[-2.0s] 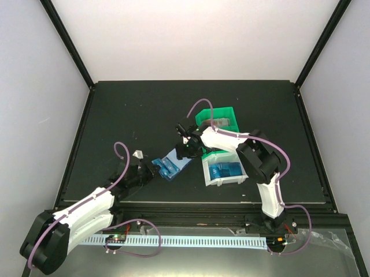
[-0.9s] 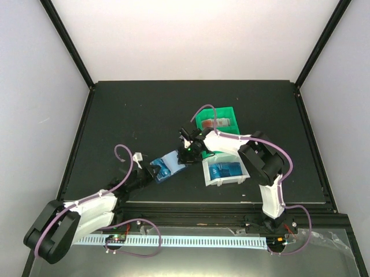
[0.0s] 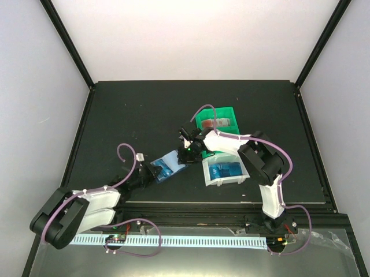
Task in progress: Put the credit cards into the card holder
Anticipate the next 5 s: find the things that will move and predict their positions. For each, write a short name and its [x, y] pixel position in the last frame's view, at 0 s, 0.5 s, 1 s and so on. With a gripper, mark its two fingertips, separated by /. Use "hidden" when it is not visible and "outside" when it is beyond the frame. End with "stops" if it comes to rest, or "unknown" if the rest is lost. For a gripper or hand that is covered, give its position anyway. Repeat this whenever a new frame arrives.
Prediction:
blue credit card: [162, 167] [165, 166] [166, 166] [166, 166] [165, 169] [168, 166] stops
robot's left gripper: [161, 168]/[161, 168] [165, 166]/[166, 165] [165, 166]/[165, 166] [165, 167]/[165, 167] [162, 169]/[163, 169] [166, 167]/[167, 167] [166, 167]/[169, 164] [161, 171]/[169, 163] [167, 168]/[174, 161] [163, 170]/[172, 164] [162, 172]/[171, 166]

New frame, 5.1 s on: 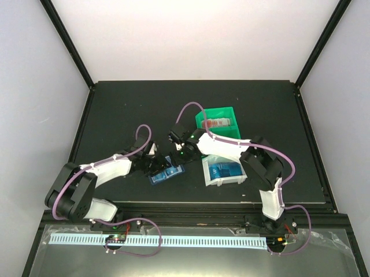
blue card holder: [165, 170] [168, 167] [169, 167] [169, 167] [168, 163] [168, 159] [169, 159] [172, 158] [174, 157] [175, 156] [179, 156]
blue credit card: [171, 167] [174, 165] [175, 164] [175, 164] [175, 163] [176, 161] [178, 160] [178, 160] [177, 159] [177, 159] hidden
robot's left gripper: [164, 170]/[171, 166] [166, 168]/[174, 164] [148, 173]/[164, 166] [149, 181]/[164, 171] [156, 174]/[169, 165] [155, 169]/[167, 161] [154, 166]/[165, 157] [159, 160]/[167, 152] [161, 155]/[170, 149] [165, 157]/[174, 152] [169, 158]/[177, 153]
robot's right gripper: [173, 163]/[185, 159] [177, 159]/[188, 155] [177, 167]/[189, 163] [176, 170]/[187, 167] [173, 171]/[183, 168] [173, 170]/[184, 168] [176, 168]/[187, 165] [177, 167]/[188, 165] [175, 156]/[188, 153] [181, 154]/[193, 151] [188, 152]/[194, 151]

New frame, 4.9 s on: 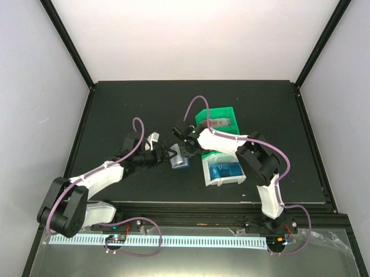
blue card holder: [179, 156] [180, 157] [178, 158] [177, 159] [175, 160] [172, 161] [170, 161] [165, 163] stops
robot's left gripper: [168, 158]/[176, 153] [173, 155]/[181, 150] [178, 154]/[186, 149] [179, 156]/[186, 151] [175, 162]/[179, 159] [171, 167]/[172, 166] [171, 167]/[172, 167] [163, 170]/[167, 168] [151, 171]/[160, 167] [154, 167]/[160, 165] [155, 168]/[159, 166]
robot's right gripper: [188, 152]/[194, 151] [191, 152]/[192, 152] [187, 154]/[188, 154] [185, 153]/[186, 153] [183, 153]/[184, 153] [180, 158]/[180, 158] [174, 156]/[175, 156] [169, 159]/[170, 159] stops

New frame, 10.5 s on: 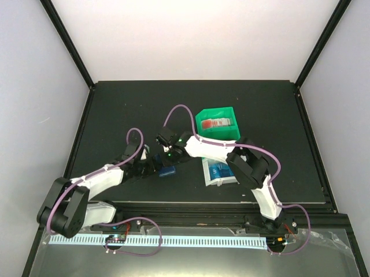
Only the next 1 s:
robot's left gripper: [155, 170]/[161, 167] [139, 157]/[156, 152] [102, 143]/[125, 145]
robot's right gripper: [162, 164]/[170, 161] [184, 154]/[195, 151] [243, 144]/[263, 145]

